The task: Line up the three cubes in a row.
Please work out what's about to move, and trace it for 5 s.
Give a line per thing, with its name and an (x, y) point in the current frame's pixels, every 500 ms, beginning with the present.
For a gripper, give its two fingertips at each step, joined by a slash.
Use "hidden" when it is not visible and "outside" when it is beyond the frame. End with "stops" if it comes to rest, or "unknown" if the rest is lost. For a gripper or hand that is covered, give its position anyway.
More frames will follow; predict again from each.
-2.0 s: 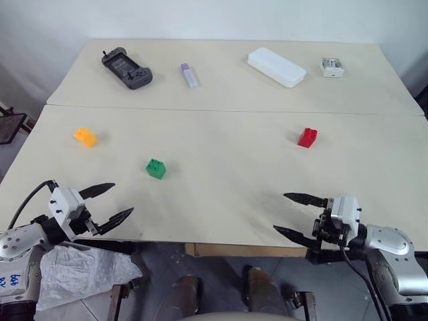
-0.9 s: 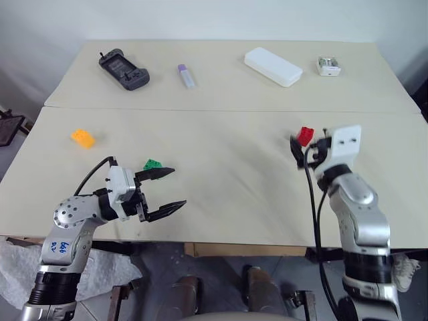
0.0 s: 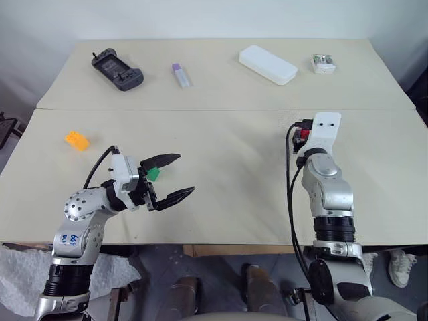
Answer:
red cube: (304, 136) (280, 129) (253, 171) (255, 171) (257, 171) (265, 173) (263, 173) (267, 173) (265, 173) stops
green cube: (150, 171) (151, 171) (151, 171) (149, 171) (148, 171) (156, 169) (154, 169) (165, 167) (213, 170) (221, 173) (217, 173)
yellow cube: (77, 140) (78, 140) (78, 139) (77, 140) (75, 140) (86, 136) (83, 138) (90, 134) (85, 136) (88, 134) (84, 137)
left gripper: (181, 155)/(195, 187) (177, 159)/(191, 190) (167, 159)/(183, 189) (140, 166)/(159, 191) (114, 173)/(136, 194) (70, 205)/(97, 215) (136, 162)/(163, 171) (158, 165)/(172, 172) (211, 162)/(215, 179) (219, 166)/(223, 180) (185, 158)/(194, 178)
right gripper: (312, 134)/(296, 137) (286, 121)/(276, 129) (251, 160)/(253, 176) (262, 147)/(262, 172) (273, 134)/(271, 168) (272, 162)/(270, 199) (277, 173)/(272, 206) (277, 177)/(269, 209) (298, 185)/(289, 217) (306, 186)/(294, 219) (292, 173)/(281, 207)

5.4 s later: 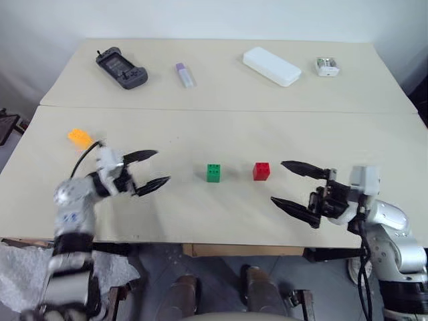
yellow cube: (80, 138) (88, 135) (84, 136) (80, 138) (81, 137) (80, 134) (122, 137) (168, 158) (180, 169) stops
left gripper: (158, 152)/(171, 177) (64, 182)/(93, 187) (44, 160)/(75, 155) (63, 139)/(99, 132) (68, 140)/(100, 129) (72, 138)/(91, 131) (114, 137)/(125, 142) (162, 154)/(167, 166) (175, 163)/(177, 178) (153, 157)/(157, 178) (136, 156)/(141, 181)
right gripper: (280, 162)/(270, 197) (256, 164)/(250, 201) (248, 165)/(242, 202) (248, 166)/(241, 203) (247, 166)/(241, 202) (249, 167)/(241, 202) (263, 173)/(255, 208) (278, 180)/(270, 216) (286, 184)/(278, 220) (290, 181)/(283, 217) (292, 174)/(288, 211)

